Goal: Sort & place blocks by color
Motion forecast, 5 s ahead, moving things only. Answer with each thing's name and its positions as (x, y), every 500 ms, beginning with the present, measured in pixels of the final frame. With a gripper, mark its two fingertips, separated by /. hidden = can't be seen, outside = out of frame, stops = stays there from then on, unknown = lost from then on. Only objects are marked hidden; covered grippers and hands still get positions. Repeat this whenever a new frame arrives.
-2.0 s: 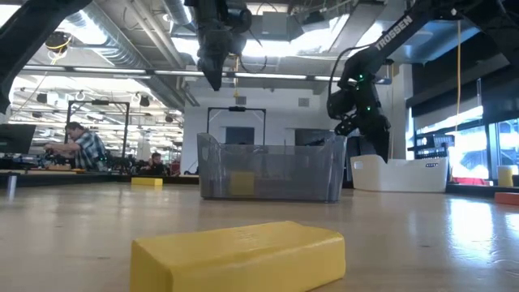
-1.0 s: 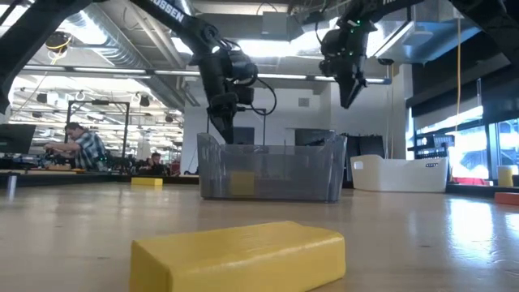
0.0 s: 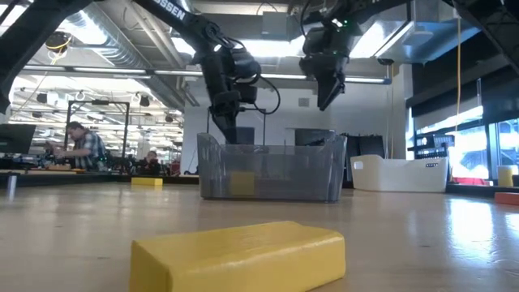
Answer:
red triangular block: hidden hidden hidden hidden hidden hidden hidden hidden hidden (262, 128) (289, 83)
robot's left gripper: (234, 143)/(235, 142) (236, 143)/(237, 142) (236, 143)/(240, 139) (241, 155)/(243, 154) (240, 167)/(242, 169) (237, 180)/(241, 184) (239, 180)/(243, 183) (243, 183)/(245, 185) (248, 171)/(249, 172) (268, 125)/(268, 124) (298, 76)/(299, 74)
robot's right gripper: (318, 106)/(321, 109) (308, 104)/(310, 107) (302, 102)/(305, 105) (301, 102)/(304, 104) (299, 101)/(302, 104) (298, 100)/(300, 103) (297, 100)/(299, 102) (296, 100)/(299, 102) (298, 100)/(300, 103) (323, 51)/(324, 56) (353, 24)/(353, 30)

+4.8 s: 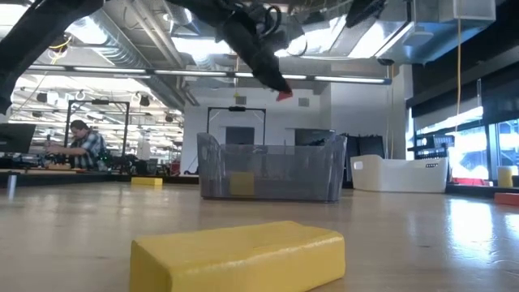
red triangular block: (285, 93) (297, 62) (304, 47) (312, 44) (312, 49) (314, 36) (313, 21) stops
robot's left gripper: (289, 93)/(290, 92) (307, 45)/(307, 39) (309, 45)/(310, 38) (321, 42)/(321, 34) (314, 47)/(314, 38) (323, 31)/(323, 24) (317, 16)/(316, 8) stops
robot's right gripper: (346, 22)/(347, 28) (348, 41)/(348, 45) (339, 60)/(339, 62) (342, 45)/(339, 47) (334, 35)/(331, 36) (328, 24)/(327, 29) (326, 34)/(328, 37) (316, 43)/(318, 45) (318, 45)/(319, 46) (316, 44)/(320, 46) (310, 30)/(313, 35)

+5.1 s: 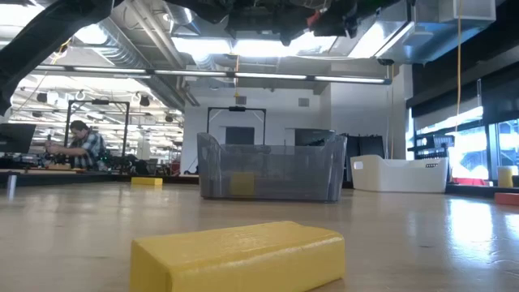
red triangular block: (313, 19) (313, 19) (313, 19) (313, 19) (313, 19) (312, 18) (343, 33) (379, 78) (398, 135) (401, 165) hidden
robot's left gripper: (316, 17)/(315, 10) (316, 20)/(314, 13) (319, 18)/(317, 11) (321, 15)/(319, 8) (321, 16)/(319, 8) (314, 28)/(312, 15) (296, 51)/(295, 39) (288, 49)/(289, 38) (279, 37)/(281, 27) (279, 38)/(281, 28) (274, 45)/(277, 36)
robot's right gripper: (309, 28)/(312, 34) (308, 23)/(310, 31) (308, 23)/(310, 30) (308, 23)/(310, 29) (309, 24)/(310, 29) (309, 25)/(311, 30) (338, 37)/(341, 40) (376, 84)/(383, 85) (393, 142)/(402, 143) (398, 176)/(408, 175) (393, 166)/(405, 166)

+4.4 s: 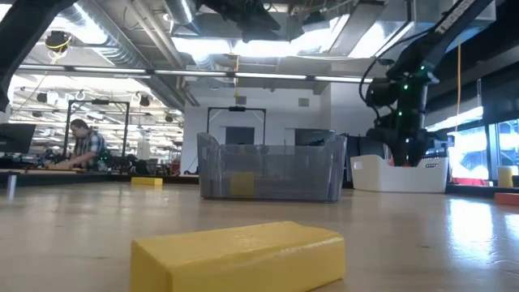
red rectangular block: (513, 199) (513, 199) (513, 199) (513, 199) (513, 199) (513, 199) (513, 199) (508, 199) (487, 198) (474, 198) (475, 198)
robot's left gripper: (279, 37)/(280, 27) (276, 42)/(278, 34) (268, 52)/(270, 43) (267, 53)/(269, 43) (267, 52)/(269, 42) (268, 51)/(270, 41) (268, 51)/(269, 42) (268, 51)/(269, 42) (267, 52)/(268, 44) stops
robot's right gripper: (397, 171)/(406, 171) (392, 173)/(405, 173) (426, 143)/(436, 143) (492, 145)/(505, 146) (499, 150)/outside (487, 167)/(515, 164) (500, 186)/outside (491, 207)/(517, 198) (451, 198)/(472, 192) (449, 182)/(465, 174) (453, 193)/(463, 185)

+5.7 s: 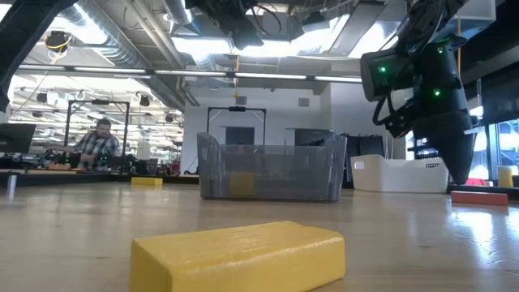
red rectangular block: (479, 199) (479, 199) (479, 199) (438, 183) (401, 160) (381, 138) (392, 157) hidden hidden hidden hidden
robot's left gripper: (262, 43)/(257, 30) (262, 43)/(256, 29) (261, 43)/(255, 30) (260, 43)/(255, 30) (256, 45)/(250, 31) (255, 45)/(249, 32) (255, 47)/(249, 34) (253, 51)/(248, 38) (219, 78)/(222, 69) (203, 86)/(209, 76) (216, 77)/(220, 60)
robot's right gripper: (459, 183)/(462, 179) (458, 184)/(460, 181) (475, 206)/(476, 203) (438, 196)/(440, 194) (387, 159)/(391, 159) (373, 138)/(379, 137) (385, 160)/(391, 159) (383, 169)/(394, 167) (371, 148)/(383, 148) (354, 92)/(359, 96) (414, 53)/(404, 65)

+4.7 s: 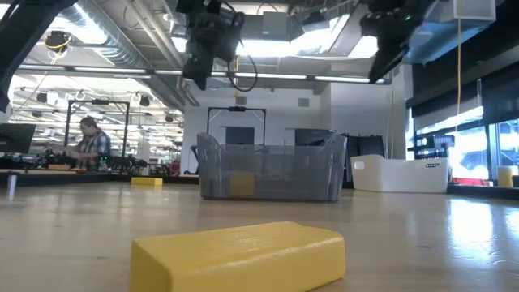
robot's left gripper: (203, 88)/(208, 75) (219, 70)/(220, 50) (219, 38)/(215, 11) outside outside outside outside outside outside outside outside
robot's right gripper: (367, 78)/(368, 83) (464, 26)/(442, 48) outside outside outside outside outside outside outside outside outside

